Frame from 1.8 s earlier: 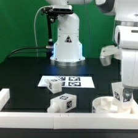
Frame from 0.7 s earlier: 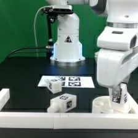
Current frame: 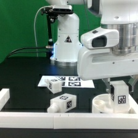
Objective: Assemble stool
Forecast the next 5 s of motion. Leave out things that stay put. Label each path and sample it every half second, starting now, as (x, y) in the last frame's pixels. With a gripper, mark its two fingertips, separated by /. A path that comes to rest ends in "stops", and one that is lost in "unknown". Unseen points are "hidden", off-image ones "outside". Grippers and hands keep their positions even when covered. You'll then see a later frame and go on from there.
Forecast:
white stool leg with tags: (120, 98) (122, 98) (124, 98) (126, 98) (126, 99) (126, 99) (126, 99) (126, 99) (126, 99) (126, 99) (121, 101)
gripper: (114, 93)/(127, 91) (119, 90)/(132, 92) (120, 89)/(131, 93) (125, 89)/(130, 94) (118, 84)/outside (115, 86)/outside (119, 88)/outside (125, 90)/(137, 81) (127, 99)/(130, 87) (125, 97)/(128, 90) (117, 96)/(129, 93)

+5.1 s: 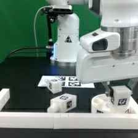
white stool leg with tags: (120, 101) (116, 101) (107, 100) stops
gripper: (113, 96)/(126, 94) (109, 95)/(123, 96) (103, 93)/(115, 97) (97, 87)/(120, 94) (93, 80)/(118, 85) (76, 75)/(100, 76) (73, 77)/(99, 75) (61, 79)/(83, 75) (55, 82)/(76, 79) (53, 83)/(73, 79) (47, 84)/(67, 81)

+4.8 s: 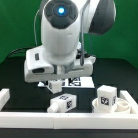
white stool leg with tags: (54, 85) (55, 85) (56, 85) (61, 82) (70, 73) (83, 64) (90, 67) (97, 73) (107, 75) (108, 78) (113, 79)
gripper: (48, 84)/(68, 82) (48, 85)/(67, 83) (48, 85)/(67, 83) (53, 84)/(63, 83) (61, 71)/(71, 70) (77, 65)/(88, 63) (81, 62)/(92, 61) (93, 72)/(105, 71) (99, 73)/(112, 72) (103, 76)/(116, 75) (104, 78)/(117, 76)

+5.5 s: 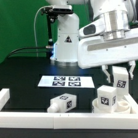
white stool leg with tags: (107, 100) (108, 100) (108, 100) (105, 100) (103, 100) stops
round white stool seat: (111, 107) (111, 107) (111, 107) (108, 107) (106, 107) stops
white stool leg with tags: (121, 83) (124, 87) (125, 90) (119, 90) (116, 91) stops
gripper: (114, 82)/(127, 80) (117, 86)/(130, 84) (119, 89)/(131, 88) (114, 88)/(126, 86) (107, 88)/(132, 86) (106, 83)/(131, 80) (106, 82)/(131, 78) (107, 77)/(123, 73) (113, 79)/(120, 73) (119, 88)/(117, 81) (118, 88)/(118, 84)

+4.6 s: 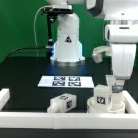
round white stool seat: (106, 107) (106, 107) (110, 107) (111, 107) stops
white stool leg with tags: (115, 91) (115, 91) (122, 91) (124, 91) (124, 91) (126, 93) stops
gripper: (120, 90)/(118, 82) (118, 88)/(119, 84) (118, 89)/(127, 86) (118, 88)/(130, 87) (118, 87)/(131, 88) (114, 87)/(137, 88) (116, 79)/outside (121, 80)/outside (131, 81)/(137, 73) outside/(128, 74) outside/(119, 77)

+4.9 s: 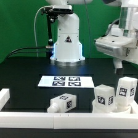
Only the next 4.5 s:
white stool leg with tags: (105, 100) (105, 100) (105, 100) (104, 100) (102, 99) (102, 99) (104, 100) (105, 100) (104, 99) (103, 98)
white stool leg with tags: (126, 93) (126, 93) (126, 93) (126, 94) (126, 94) (127, 95) (126, 96) (125, 96) (123, 95) (124, 95)
gripper: outside/(121, 76) (137, 90)/(114, 82) (131, 90)/(117, 84) (127, 91)/(123, 86) (122, 90)/(125, 85) (120, 89)/(130, 86) (119, 89)/(131, 87) (120, 88)/(133, 90) (126, 87)/(134, 91) (130, 87)/(134, 92)

